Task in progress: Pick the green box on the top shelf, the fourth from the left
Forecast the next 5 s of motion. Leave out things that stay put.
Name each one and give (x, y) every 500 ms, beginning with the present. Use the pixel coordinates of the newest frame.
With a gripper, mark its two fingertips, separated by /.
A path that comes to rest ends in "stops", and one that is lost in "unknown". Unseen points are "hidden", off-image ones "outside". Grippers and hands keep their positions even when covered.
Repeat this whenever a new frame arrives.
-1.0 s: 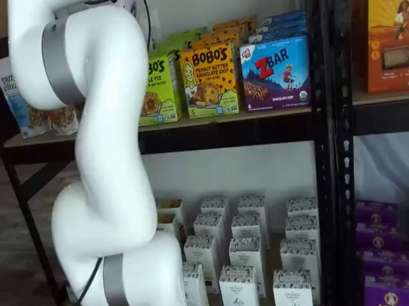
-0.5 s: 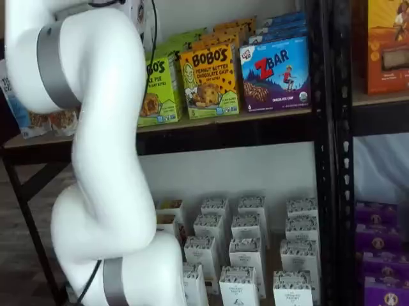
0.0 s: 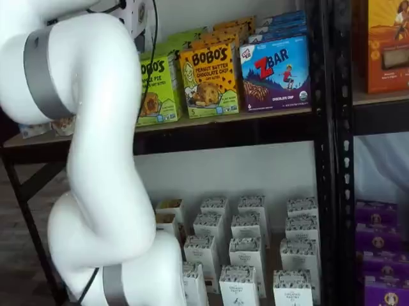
white gripper with black fingers: (123, 82)/(141, 73) (125, 82)/(142, 72) (132, 78)/(148, 69) (141, 76)/(155, 69) (144, 77)/(157, 70) (146, 80)/(159, 73) (147, 83)/(160, 76) (149, 84)/(160, 78) (150, 83)/(158, 78) stops

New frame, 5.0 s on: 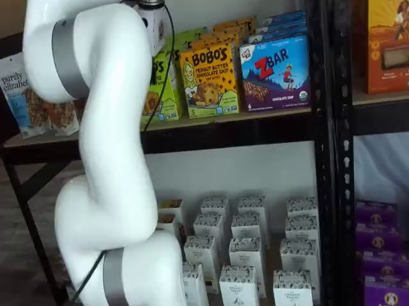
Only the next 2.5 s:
green Bobo's apple pie box: (157, 89) (156, 88) (154, 88) (151, 87) (147, 88) (145, 92)
white gripper with black fingers: (150, 81)/(157, 77) (150, 81)/(156, 77) (148, 80)/(155, 76) (146, 80)/(153, 76) (142, 81)/(150, 77) (141, 87)/(149, 82)

